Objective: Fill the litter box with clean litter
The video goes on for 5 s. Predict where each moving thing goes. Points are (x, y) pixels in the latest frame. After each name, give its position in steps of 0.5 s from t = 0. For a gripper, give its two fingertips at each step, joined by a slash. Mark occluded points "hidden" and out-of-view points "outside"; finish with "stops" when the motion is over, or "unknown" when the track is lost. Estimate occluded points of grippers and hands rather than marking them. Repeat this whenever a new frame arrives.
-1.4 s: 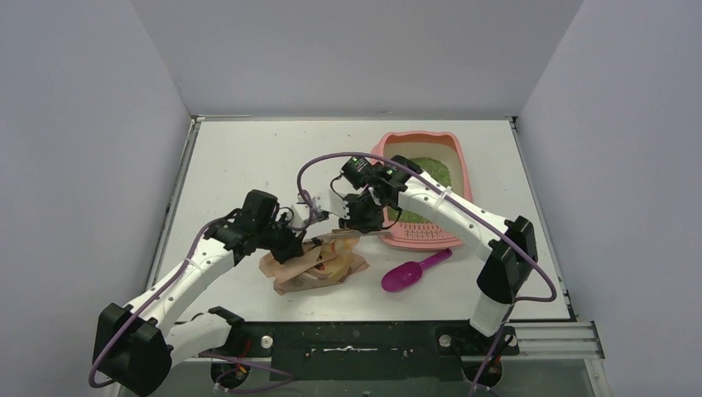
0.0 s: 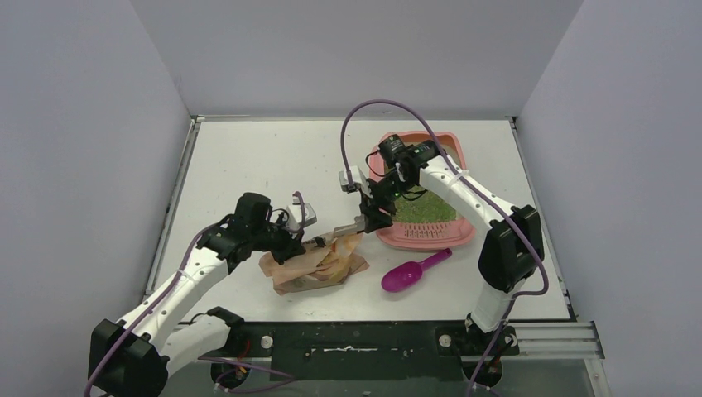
robot's left gripper: (305, 250)/(306, 251) (306, 250)/(306, 251) (305, 251)/(306, 252) (304, 250)/(305, 252) (304, 250)/(305, 251) (303, 251)/(304, 252) (302, 250)/(302, 252) (305, 235)/(316, 251) (312, 242)/(313, 243) stops
robot's right gripper: (365, 231)/(361, 217) (363, 226)/(363, 223) (356, 227)/(356, 224) (354, 220)/(353, 216) (352, 219)/(352, 215) (347, 223)/(347, 219) (349, 233)/(348, 222) (348, 234)/(347, 220) (348, 227)/(347, 220) (345, 225)/(345, 222) (342, 212)/(343, 208)

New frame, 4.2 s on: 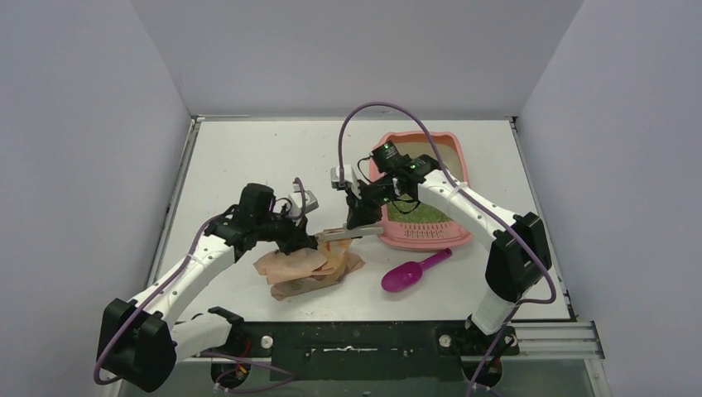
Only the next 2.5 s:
long beige bag clip: (351, 232) (348, 233) (346, 234) (343, 235) (339, 233) (335, 231)
robot's right gripper: (347, 225)/(347, 223) (344, 219)/(344, 216) (341, 218)/(341, 215) (343, 228)/(342, 224) (336, 233)/(335, 230) (338, 238)/(334, 219)

